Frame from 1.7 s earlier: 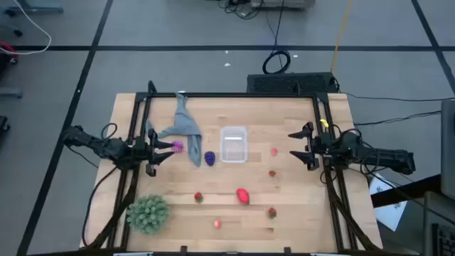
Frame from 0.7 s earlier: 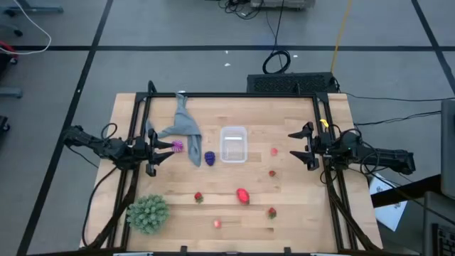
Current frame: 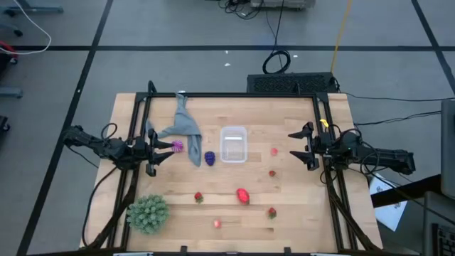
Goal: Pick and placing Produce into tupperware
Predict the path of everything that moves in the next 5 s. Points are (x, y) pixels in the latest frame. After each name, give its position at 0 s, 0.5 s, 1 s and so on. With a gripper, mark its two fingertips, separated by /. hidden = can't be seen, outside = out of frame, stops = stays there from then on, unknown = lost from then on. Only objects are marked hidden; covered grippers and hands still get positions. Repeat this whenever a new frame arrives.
robot's left gripper: (175, 146)/(175, 153) (175, 146)/(175, 153) (175, 145)/(175, 152) (171, 135)/(173, 141) (155, 112)/(158, 119) (165, 124)/(169, 130) (172, 139)/(177, 144) (169, 139)/(175, 144) (165, 138)/(172, 142) (162, 140)/(177, 146) (165, 142)/(180, 149)
robot's right gripper: (288, 153)/(286, 138) (288, 153)/(287, 138) (290, 151)/(289, 136) (293, 150)/(291, 135) (311, 141)/(310, 123) (294, 133)/(295, 114) (291, 133)/(292, 114) stops

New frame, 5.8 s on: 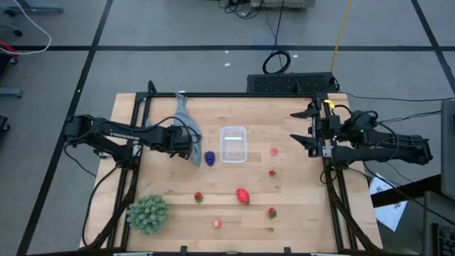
robot's left gripper: (169, 142)/(183, 149) (171, 143)/(185, 150) (170, 143)/(183, 150) (173, 141)/(186, 148) (172, 140)/(185, 147) (174, 141)/(183, 146) (172, 142)/(182, 148) (176, 139)/(187, 146) (208, 127)/(216, 136) (233, 109)/(240, 122) (229, 123)/(234, 136)
robot's right gripper: (291, 133)/(291, 115) (291, 134)/(291, 115) (291, 134)/(290, 115) (290, 134)/(290, 116) (290, 134)/(290, 115) (290, 134)/(290, 115) (290, 134)/(290, 115) (290, 134)/(290, 115) (290, 134)/(290, 115) (291, 134)/(290, 115) (290, 119)/(296, 102)

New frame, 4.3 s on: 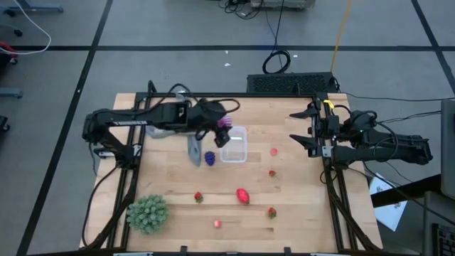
purple striped toy onion: (225, 122) hidden hidden hidden hidden (231, 146) (230, 146) (230, 145) (229, 145) stops
robot's left gripper: (226, 113)/(233, 126) (227, 118)/(232, 130) (232, 132)/(236, 144) (233, 136)/(238, 147) (229, 139)/(234, 150) (230, 138)/(235, 149) (230, 136)/(235, 148) (228, 129)/(233, 144) (217, 125)/(224, 141) (203, 143)/(214, 156) (205, 152)/(218, 162)
robot's right gripper: (291, 134)/(290, 115) (291, 129)/(293, 111) (290, 117)/(297, 100) (292, 107)/(303, 92) stops

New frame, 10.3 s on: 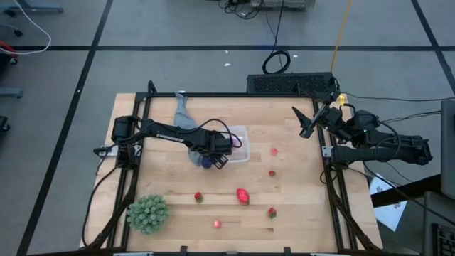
robot's left gripper: (208, 148)/(215, 155) (208, 149)/(215, 157) (200, 156)/(202, 166) (204, 155)/(204, 166) (207, 156)/(206, 167) (204, 156)/(203, 172) (207, 154)/(206, 170) (208, 155)/(206, 170) (209, 155)/(206, 170) stops

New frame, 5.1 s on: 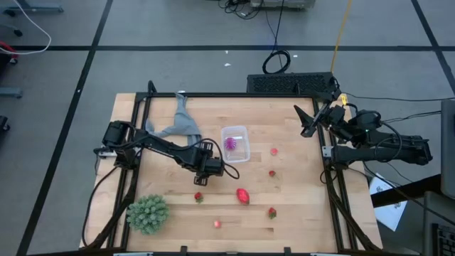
robot's left gripper: (210, 157)/(208, 167) (217, 148)/(215, 160) (231, 141)/(232, 153) (233, 141)/(236, 153) (234, 146)/(237, 157) (230, 149)/(233, 159) (229, 148)/(232, 159) (228, 145)/(232, 156) (228, 146)/(231, 156) (231, 139)/(234, 151) (228, 140)/(232, 151)

